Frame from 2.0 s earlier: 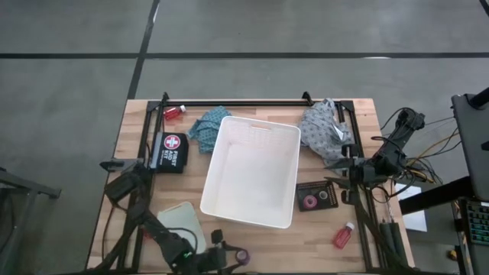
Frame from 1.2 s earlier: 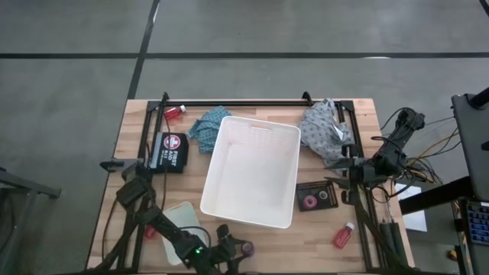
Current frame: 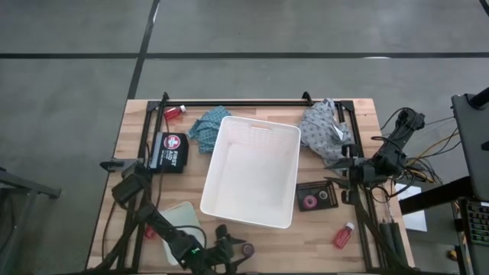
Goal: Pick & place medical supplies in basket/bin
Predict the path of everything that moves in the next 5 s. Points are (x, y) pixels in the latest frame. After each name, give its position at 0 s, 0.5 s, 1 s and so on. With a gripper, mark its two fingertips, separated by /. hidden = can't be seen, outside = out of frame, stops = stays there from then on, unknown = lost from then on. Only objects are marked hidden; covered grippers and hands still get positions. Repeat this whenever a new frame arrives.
robot's left gripper: (247, 242)/(250, 258) (243, 242)/(245, 260) (244, 211)/(241, 230) (228, 182)/(227, 199) (220, 180)/(218, 197) stops

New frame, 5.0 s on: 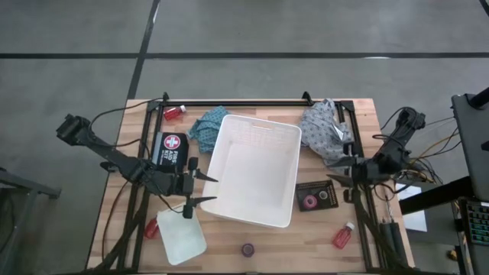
robot's right gripper: (327, 175)/(327, 168) (306, 203)/(305, 194) (290, 235)/(292, 226) (278, 264)/(279, 255) (276, 264)/(275, 257) (266, 263)/(263, 256) (265, 260)/(261, 253) (265, 262)/(262, 252) (258, 266)/(254, 257) (254, 266)/(249, 252) (254, 266)/(249, 251)

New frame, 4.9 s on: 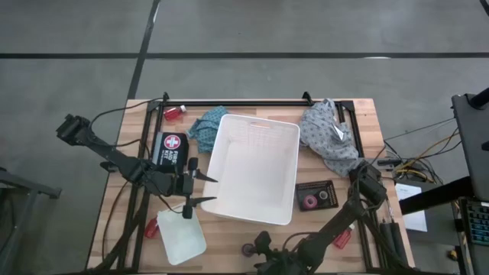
purple bandage roll: (248, 250) (248, 250) (249, 250) (249, 250) (251, 250) (255, 251) (271, 253) (303, 247) (319, 223) (310, 198) (307, 191)
robot's right gripper: (254, 265)/(249, 252) (253, 263)/(248, 248) (254, 261)/(249, 249) (253, 259)/(249, 250) (253, 256)/(252, 253) (253, 256)/(252, 254) (268, 258)/(268, 257) (305, 253)/(305, 251) (317, 221)/(318, 220) (310, 195)/(311, 194) (308, 192)/(309, 191)

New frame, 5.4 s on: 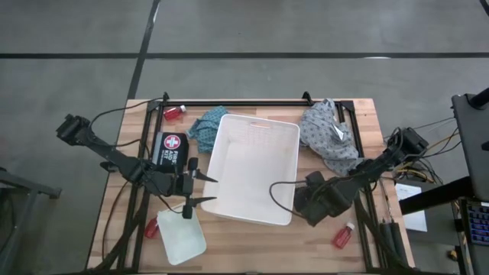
robot's right gripper: (307, 191)/(309, 190) (304, 195)/(309, 193) (305, 200)/(312, 197) (307, 199)/(314, 195) (305, 195)/(313, 192) (302, 198)/(309, 194) (296, 207)/(301, 200) (295, 228)/(298, 218) (295, 240)/(297, 229) (300, 254)/(302, 246) (327, 257)/(334, 254)

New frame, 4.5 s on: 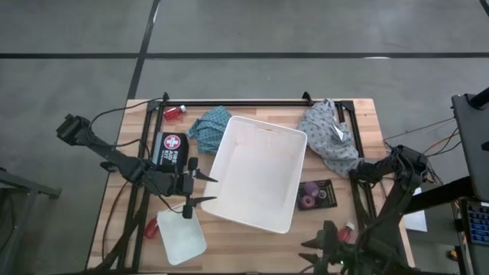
red bottle with white cap: (343, 236) (343, 236) (343, 236) (343, 236) (343, 236) (343, 236) (343, 236) (337, 236) (313, 238) stops
robot's right gripper: (300, 254)/(302, 246) (327, 257)/(334, 254) (338, 258)/(347, 253) (337, 251)/(352, 246) (339, 237)/(353, 233) (345, 241)/(358, 237) (347, 246)/(359, 240) (341, 246)/(353, 240) (307, 247)/(317, 239) (319, 236)/(333, 231) (333, 239)/(337, 227)

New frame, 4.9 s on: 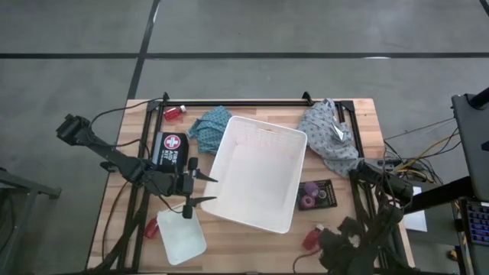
red bottle with white cap: (313, 238) (313, 238) (304, 237) (294, 235) (285, 240) (275, 249) (264, 249) (255, 247) stops
white plastic bin: (255, 175) (255, 175) (255, 175) (255, 175) (255, 175) (255, 175) (250, 174) (244, 172) stops
robot's right gripper: (331, 240)/(339, 229) (324, 235)/(328, 223) (313, 235)/(316, 224) (298, 244)/(300, 232) (290, 251)/(293, 239) (279, 256)/(280, 244) (262, 256)/(264, 244) (252, 252)/(254, 240) (255, 255)/(257, 243) (271, 253)/(274, 241) (283, 249)/(285, 239)

